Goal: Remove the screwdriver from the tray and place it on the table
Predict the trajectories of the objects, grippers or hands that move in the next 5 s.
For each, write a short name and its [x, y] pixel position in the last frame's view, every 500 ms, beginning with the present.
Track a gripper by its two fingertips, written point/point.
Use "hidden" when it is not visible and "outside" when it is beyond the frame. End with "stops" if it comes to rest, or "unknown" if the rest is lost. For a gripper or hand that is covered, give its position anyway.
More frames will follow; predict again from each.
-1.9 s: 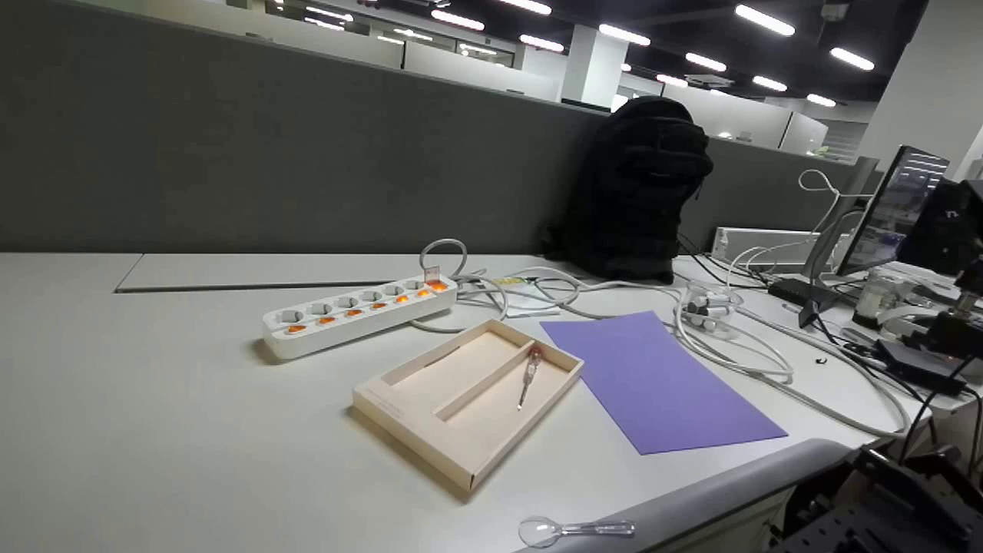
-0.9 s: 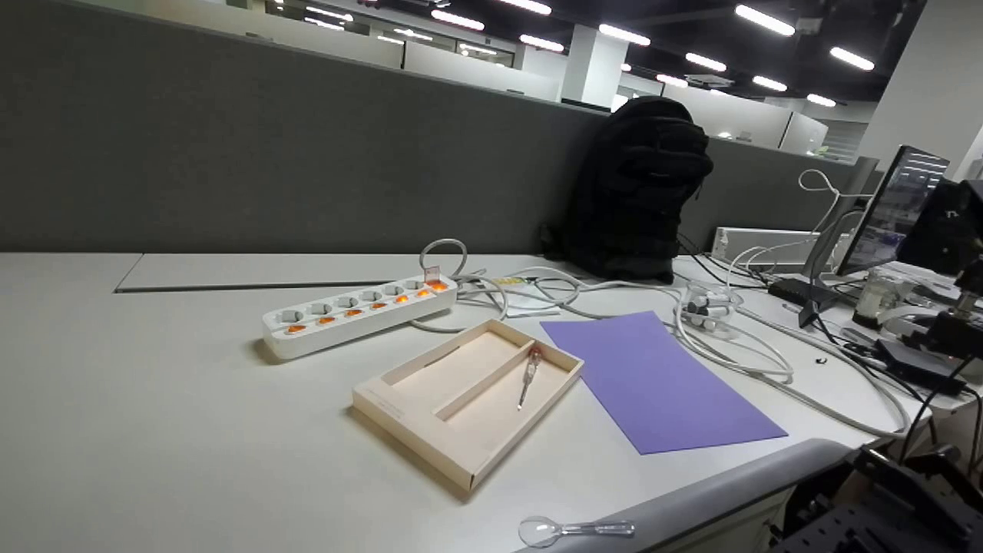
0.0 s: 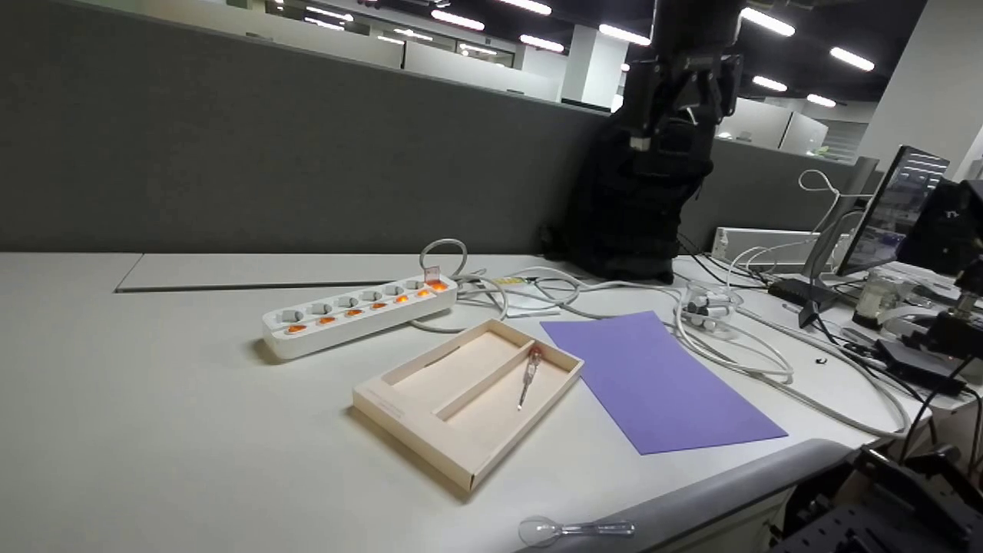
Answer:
gripper: [694, 158]/[645, 170] [658, 214]/[613, 223] [649, 216]/[602, 223] [607, 250]/[558, 257] [582, 289]/[531, 297] [573, 327]/[522, 336] [569, 341]/[519, 351] [566, 347]/[519, 361] [566, 349]/[519, 364] [562, 357]/[517, 373] [559, 359]/[515, 377]

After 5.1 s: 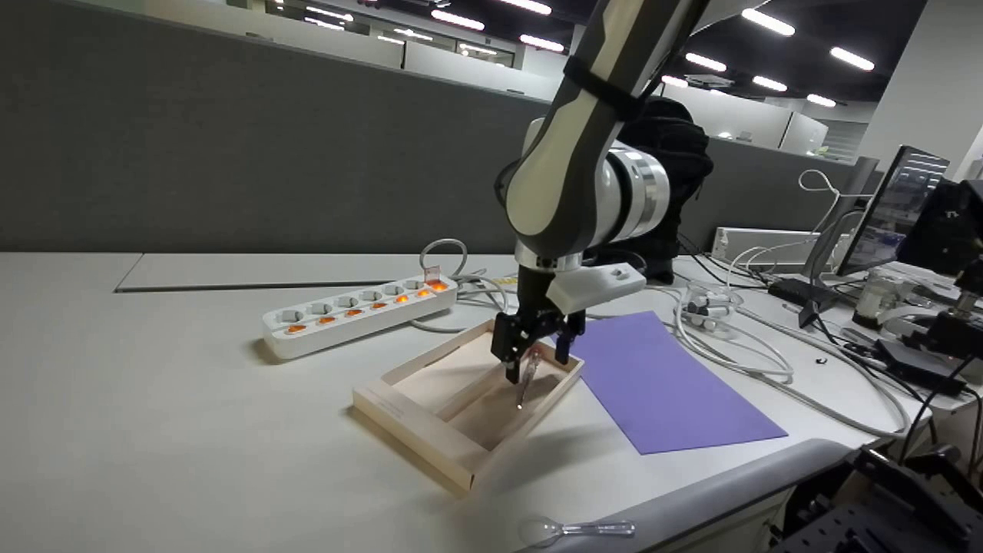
small screwdriver with clear handle: [528, 373] [530, 376] [531, 378] [524, 362] [545, 329] [596, 324] [628, 342] [630, 360] [617, 370] [612, 369] [607, 367]
wooden tray: [470, 399] [474, 403] [478, 407] [522, 423] stops
gripper: [558, 361]/[514, 379] [549, 371]/[517, 385] [535, 373]/[523, 378] [522, 356]/[514, 358] [534, 322]/[526, 323] [597, 316]/[589, 316] [633, 337]/[624, 336] [630, 357]/[622, 357] [617, 366]/[609, 366] [617, 368]/[598, 367] [633, 365]/[590, 364]

